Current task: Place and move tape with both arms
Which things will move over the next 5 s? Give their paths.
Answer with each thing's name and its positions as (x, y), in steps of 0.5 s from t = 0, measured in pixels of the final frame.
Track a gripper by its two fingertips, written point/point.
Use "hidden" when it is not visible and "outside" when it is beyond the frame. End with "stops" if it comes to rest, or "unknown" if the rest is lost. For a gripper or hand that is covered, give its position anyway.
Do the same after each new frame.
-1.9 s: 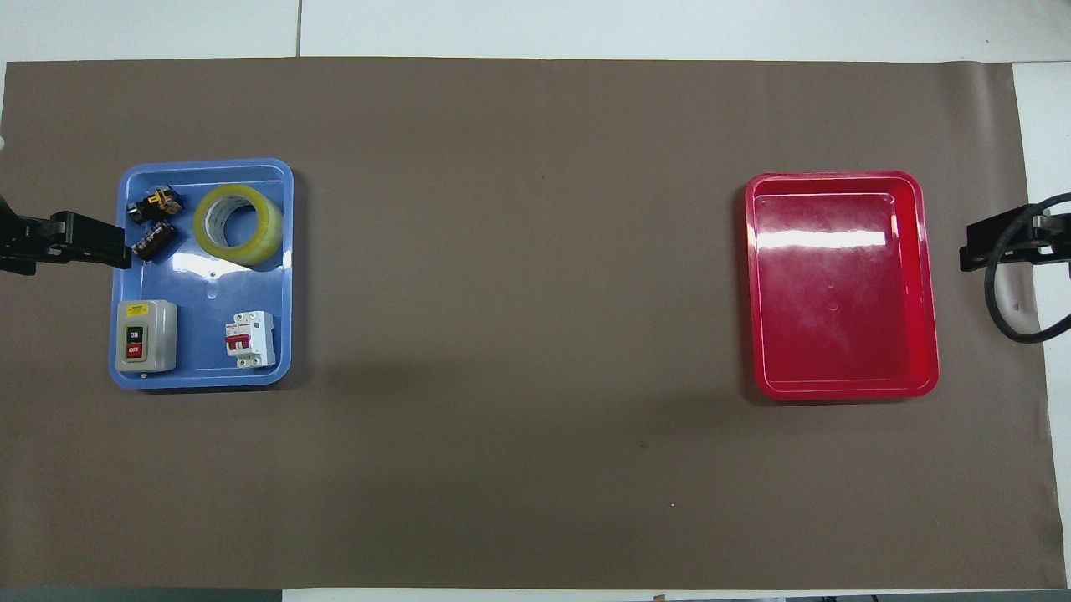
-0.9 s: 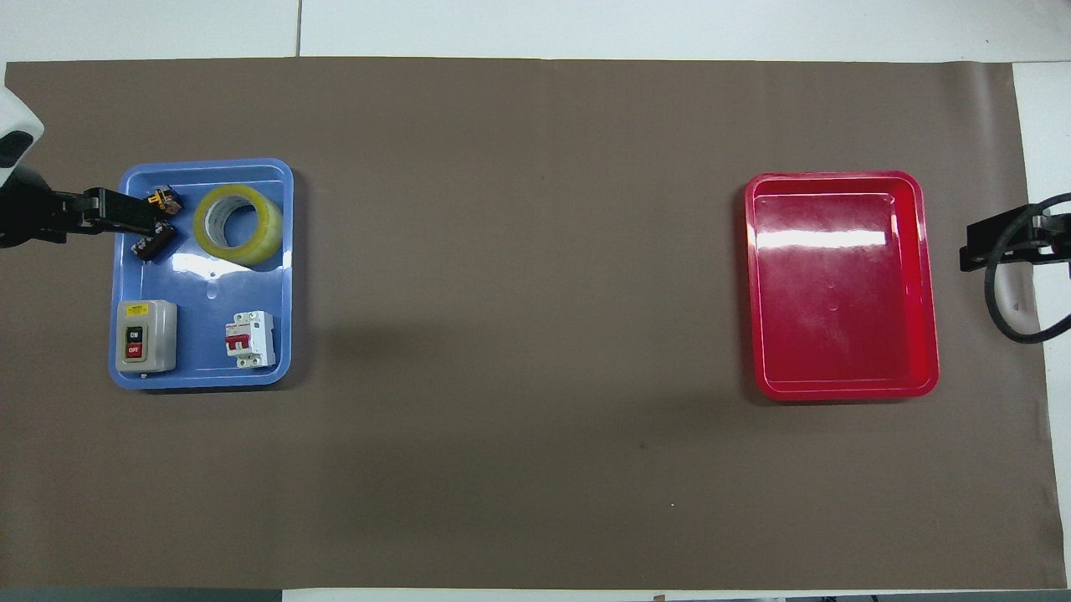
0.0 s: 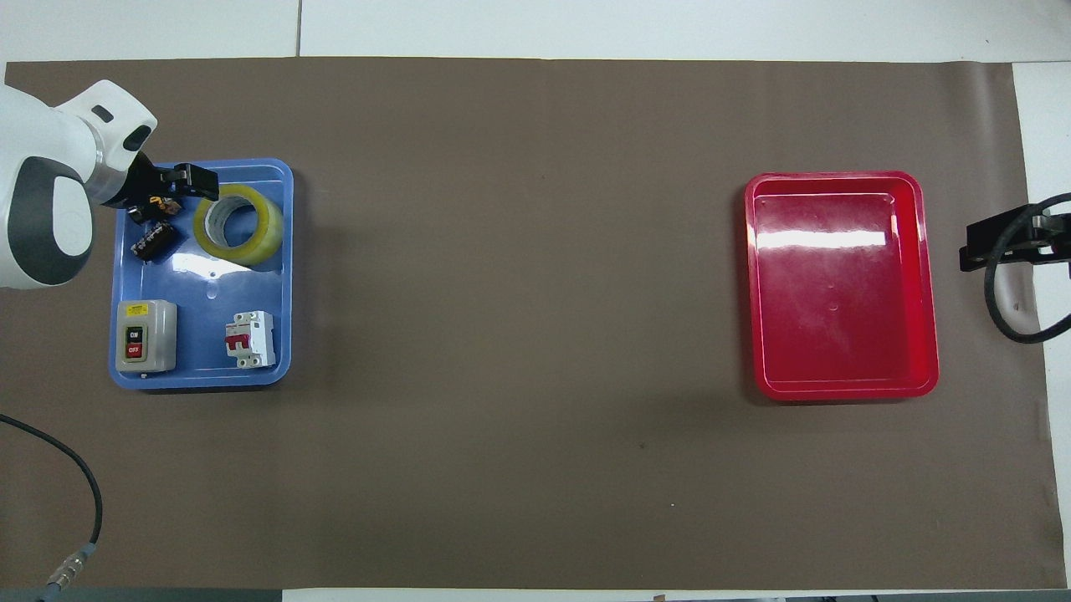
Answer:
yellow tape roll: (238, 224) (238, 224) (236, 220) (216, 208) (351, 213) (487, 268) (539, 291) stops
robot's left gripper: (209, 190)/(145, 196) (232, 210)/(175, 215) (214, 216)/(198, 218) (188, 210)/(173, 212) (329, 217)/(314, 221) (478, 271)/(464, 275) (515, 296)/(501, 299) (507, 274)/(468, 284) (357, 249)/(283, 266) (161, 233)/(71, 247) (137, 243)/(47, 255)
robot's right gripper: outside/(970, 259) outside/(970, 259) outside/(970, 259) outside/(970, 259) outside/(970, 259) outside/(970, 259) outside/(970, 259) outside/(970, 259) outside/(970, 259) (1059, 262)/(955, 256) (832, 257)/(744, 261)

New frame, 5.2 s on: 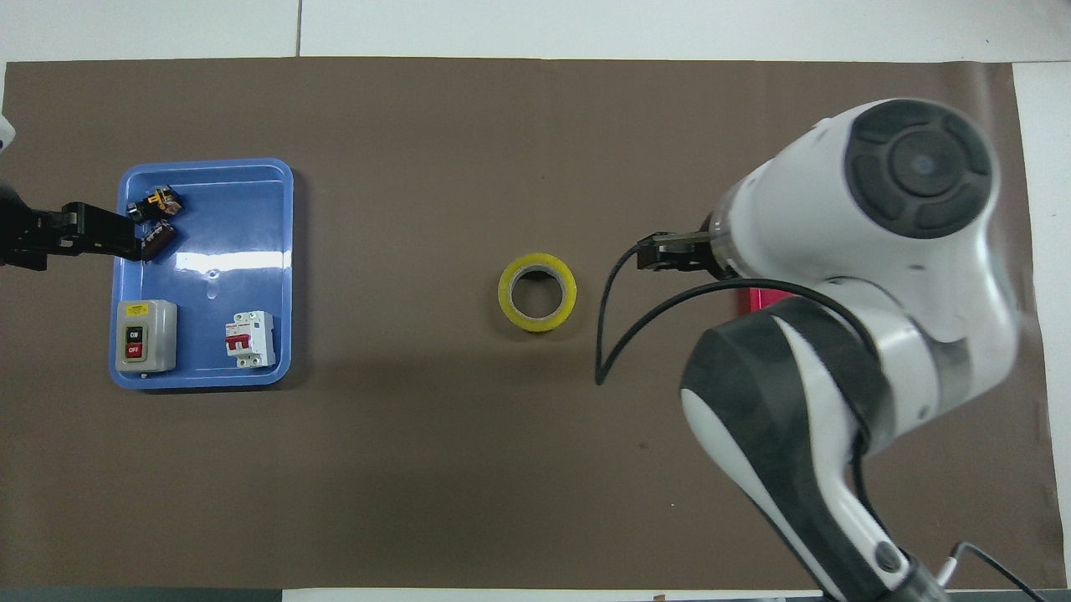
yellow tape roll: (537, 293) (537, 293) (537, 293) (537, 293) (544, 290) (561, 285) (688, 235) (819, 231) (840, 259) (841, 279) (838, 282)
robot's left gripper: (130, 248)/(40, 258) (94, 248)/(2, 260) stops
robot's right gripper: (741, 259)/(661, 261) (643, 271)/(574, 274) (599, 284)/(539, 290) (599, 291)/(542, 298) (592, 295)/(552, 300) (598, 286)/(585, 287) (757, 217)/(741, 218) (873, 221)/(857, 223) (865, 264)/(851, 266) (876, 273)/(862, 275) (871, 277)/(857, 279)

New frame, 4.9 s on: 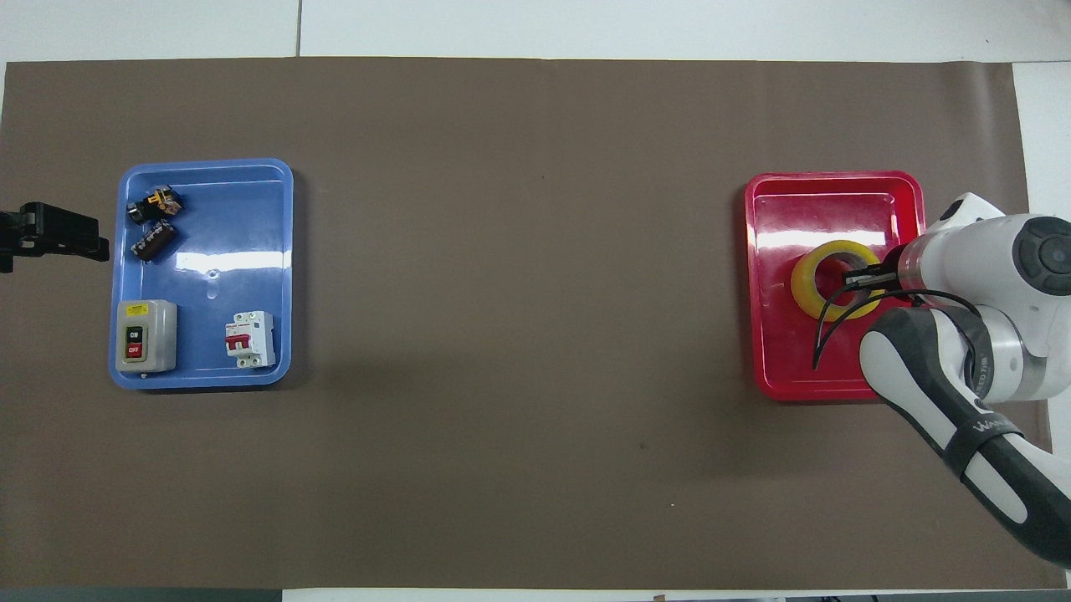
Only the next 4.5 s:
robot's right gripper: (871, 276)/(857, 278) (900, 262)/(852, 269) (945, 208)/(867, 206) (1010, 210)/(916, 195) (1066, 223)/(963, 203) outside/(975, 232) outside/(974, 247) outside/(978, 250) stops

